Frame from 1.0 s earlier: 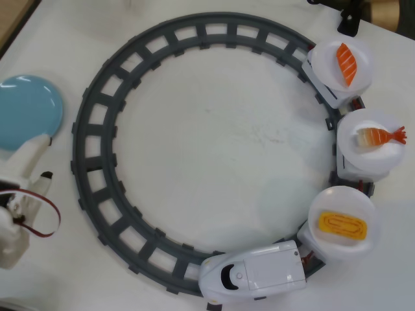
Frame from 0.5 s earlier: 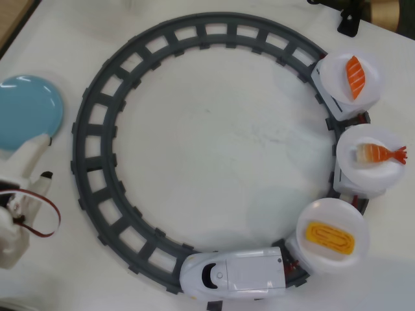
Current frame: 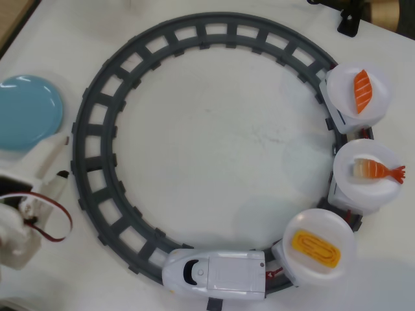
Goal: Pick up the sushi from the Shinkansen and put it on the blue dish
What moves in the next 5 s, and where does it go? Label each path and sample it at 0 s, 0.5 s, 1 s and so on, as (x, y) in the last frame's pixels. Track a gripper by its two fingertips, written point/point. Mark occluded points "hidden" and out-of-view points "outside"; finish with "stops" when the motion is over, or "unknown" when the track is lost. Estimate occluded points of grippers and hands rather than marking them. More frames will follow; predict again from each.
yellow egg sushi: (316, 249) (299, 256) (283, 264) (265, 269) (248, 273) (230, 274) hidden hidden hidden (101, 136) (2, 106)
shrimp sushi: (377, 170) (372, 186) (366, 202) (357, 218) (347, 232) (334, 245) (319, 257) (302, 266) (283, 272) (264, 278) (244, 279)
salmon sushi: (362, 91) (367, 106) (371, 121) (373, 137) (372, 152) (370, 168) (365, 184) (358, 198) (349, 212) (340, 225) (327, 238)
white toy Shinkansen locomotive: (214, 275) (197, 272) (179, 270) (163, 262) (148, 253) (134, 240) (122, 228) (113, 214) (106, 200) (99, 185) (94, 170)
train car with white plate: (317, 247) (303, 255) (288, 263) (271, 269) (253, 273) (235, 274) (216, 274) (197, 270) (179, 264) (162, 257) (146, 248)
train car with white plate: (366, 176) (361, 190) (356, 204) (347, 218) (336, 231) (324, 243) (309, 253) (293, 261) (277, 267) (259, 272) (241, 274)
train car with white plate: (356, 96) (361, 110) (367, 124) (370, 138) (371, 154) (369, 170) (364, 185) (357, 200) (349, 213) (340, 227) (329, 238)
white robot gripper: (66, 138)/(65, 174) (122, 176)/(130, 209) (178, 214)/(196, 244) (212, 237)/(229, 267) (228, 242)/(239, 273) (229, 248)/(232, 282) (219, 254)/(216, 280) (193, 233)/(188, 255) (154, 176)/(148, 199) (103, 123)/(97, 149) (3, 93)/(0, 119)

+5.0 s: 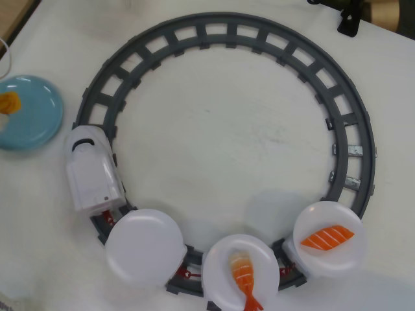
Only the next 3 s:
yellow egg sushi: (2, 106) (7, 116) (11, 127) (14, 133) stops
shrimp sushi: (244, 279) (224, 277) (204, 276) (184, 271) (166, 263) (148, 254) (137, 249)
salmon sushi: (327, 238) (312, 247) (296, 256) (279, 262) (261, 266) (242, 269) (231, 271)
white toy Shinkansen locomotive: (94, 170) (92, 154) (90, 139) (90, 123) (94, 110) (99, 96) (101, 87)
train car with white plate: (146, 248) (132, 236) (118, 224) (107, 210) (100, 195) (93, 179) (88, 170)
train car with white plate: (241, 274) (221, 272) (202, 270) (184, 266) (167, 258) (150, 250) (140, 245)
train car with white plate: (329, 238) (314, 248) (298, 258) (282, 265) (263, 269) (245, 272) (233, 274)
white robot gripper: (3, 93)/(0, 119) (2, 95)/(2, 121) (2, 97)/(5, 124) (1, 98)/(6, 125) outside outside outside

